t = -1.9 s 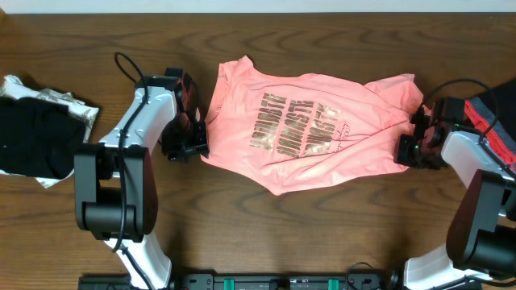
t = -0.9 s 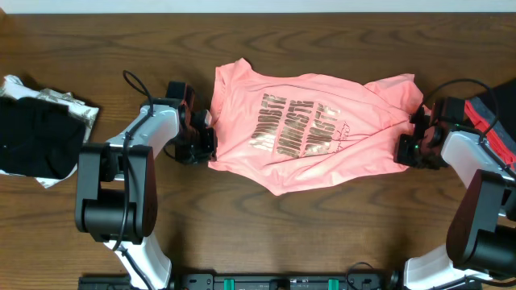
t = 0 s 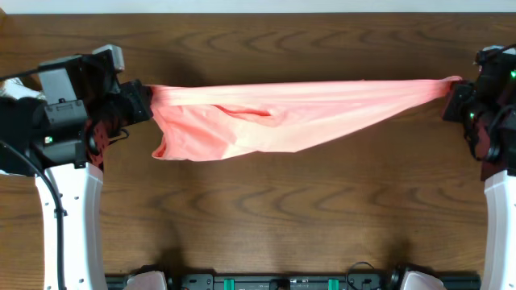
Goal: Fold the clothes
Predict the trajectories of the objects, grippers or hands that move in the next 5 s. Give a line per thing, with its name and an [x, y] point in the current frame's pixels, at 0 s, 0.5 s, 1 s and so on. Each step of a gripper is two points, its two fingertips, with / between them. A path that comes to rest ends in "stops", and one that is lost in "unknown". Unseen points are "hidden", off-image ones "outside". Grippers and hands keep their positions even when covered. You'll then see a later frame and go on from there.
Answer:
pink printed t-shirt: [274, 114] [296, 119] [307, 125] [303, 125] [303, 116] [304, 107] [304, 110] [302, 124] stops
robot's left gripper: [147, 91]/[148, 90] [163, 92]/[164, 92] [164, 106]/[165, 106] [163, 66]/[163, 66] outside [192, 81]/[193, 80] [185, 125]/[189, 123] [178, 143]/[183, 141] [187, 156]/[198, 151] [189, 170]/[206, 165] [188, 167]/[205, 163]
robot's right gripper: [455, 84]/[455, 84] [466, 80]/[466, 80] [494, 74]/[494, 74] [470, 58]/[470, 58] outside [451, 70]/[451, 70] [448, 123]/[451, 124] [434, 159]/[434, 159] [430, 169]/[430, 169] stops

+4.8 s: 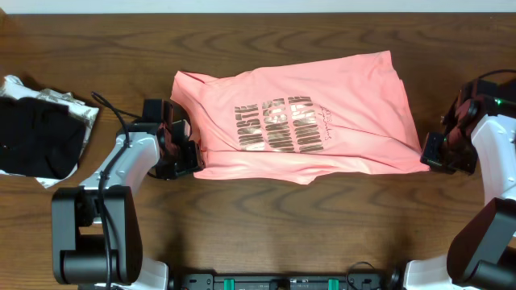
pink printed t-shirt: [302, 125] [302, 125] [302, 126] [302, 122] [306, 110] [306, 110] [306, 110] [306, 111] [302, 113] [298, 114] [295, 119]
robot's left gripper: [187, 168]/[204, 164] [202, 167]/[211, 165] [199, 177]/[200, 176] [189, 159]/[190, 159] [183, 127]/[183, 127] [180, 127]/[181, 126] [170, 122]/[187, 116] [190, 110]/[192, 110] [224, 135]/[226, 135] [218, 144]/[220, 144] [211, 151]/[215, 149]
robot's right gripper: [433, 167]/[433, 167] [433, 167]/[433, 167] [433, 167]/[433, 167] [434, 161]/[434, 161] [439, 117]/[439, 117] [425, 114]/[425, 114] [409, 120]/[422, 126] [413, 109]/[413, 109] [393, 127]/[393, 127] [400, 134]/[400, 134] [401, 142]/[401, 142]

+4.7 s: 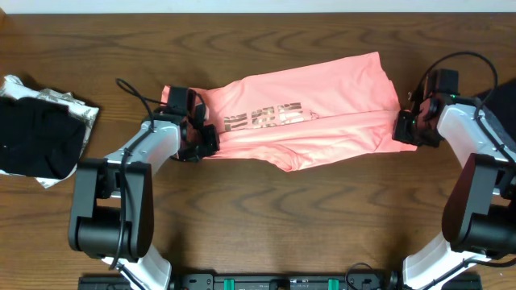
pink printed t-shirt: [297, 115] [294, 122] [292, 128] [291, 131] stops
robot's left gripper: [213, 149]/[216, 149] [211, 151]/[215, 150] [199, 152]/[213, 149] [189, 150]/[209, 146] [163, 103]/[192, 98] [149, 94]/[175, 85] [157, 87]/[181, 79] [162, 91]/[176, 87] [170, 97]/[171, 96] [171, 104]/[171, 104] [171, 104]/[171, 104]
robot's right gripper: [402, 137]/[402, 137] [402, 143]/[402, 143] [408, 164]/[408, 164] [405, 167]/[406, 167] [421, 95]/[440, 104] [389, 86]/[409, 91] [380, 88]/[399, 93] [387, 92]/[393, 94] [395, 87]/[396, 88] [373, 85]/[389, 88] [363, 84]/[377, 86]

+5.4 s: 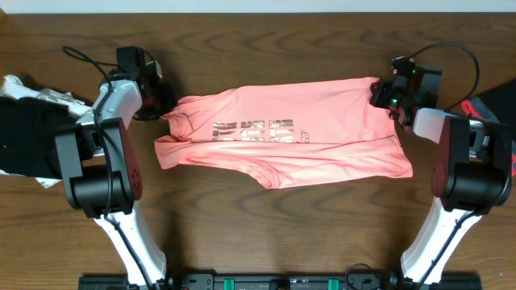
pink printed t-shirt: [290, 133] [294, 134] [301, 134] [302, 142] [302, 152] [305, 154] [305, 154] [305, 154] [305, 154] [309, 155] [310, 155]
robot's left gripper: [171, 105]/[171, 104] [172, 105]/[173, 105] [170, 109]/[171, 108] [172, 127]/[173, 127] [169, 137]/[170, 137] [173, 148]/[173, 148] [172, 153]/[175, 151] [168, 155]/[172, 153] [164, 163]/[176, 157] [160, 166]/[181, 154] [177, 171]/[200, 157]
robot's right gripper: [373, 86]/[373, 86] [381, 88]/[381, 88] [392, 80]/[392, 80] [410, 112]/[410, 112] [420, 123]/[421, 124] [423, 138]/[428, 140] [402, 123]/[402, 123] [394, 127]/[394, 127] [393, 145]/[394, 145] [400, 150]/[401, 150] [401, 150]/[401, 150]

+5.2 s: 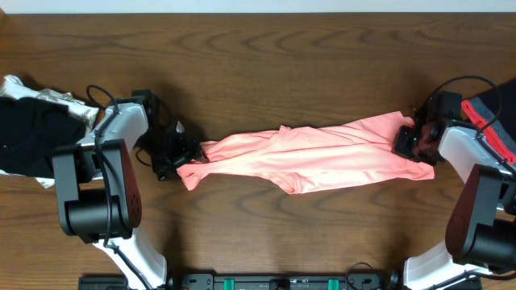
pink printed t-shirt: [310, 155] [311, 155] [278, 154] [267, 153] [277, 154] [286, 154] [293, 154] stops
robot's left gripper: [184, 174]/[207, 161] [184, 158]/[184, 157] [150, 147]/[151, 147] [139, 145]/[140, 145] [200, 132]/[200, 132] [247, 134]/[248, 134] [279, 149]/[280, 149] [274, 150]/[303, 154] [283, 126]/[284, 126] [283, 132]/[283, 132] [281, 146]/[299, 148]
robot's right gripper: [401, 150]/[401, 150] [401, 150]/[401, 150] [381, 145]/[385, 147] [379, 136]/[383, 139] stops

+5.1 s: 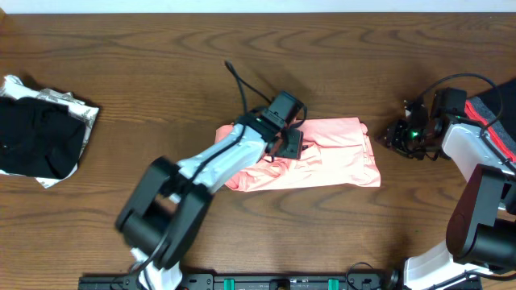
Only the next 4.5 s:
pink printed t-shirt: [293, 154] [293, 154] [293, 154] [294, 154] [297, 154] [312, 152] [351, 144] [351, 142] [334, 143] [310, 146]
robot's left gripper: [279, 142]/[301, 145] [220, 117]/[251, 117] [209, 125]/[239, 123] [209, 125]/[239, 123] [209, 125]/[239, 123] [208, 128]/[238, 126] stops
robot's right gripper: [376, 138]/[385, 143] [373, 149]/[396, 160] [357, 150]/[381, 158] [344, 142]/[361, 149] [349, 155]/[349, 155] [370, 148]/[370, 148] [415, 128]/[415, 128] [392, 120]/[392, 120] [351, 116]/[351, 116] [318, 117]/[318, 117]

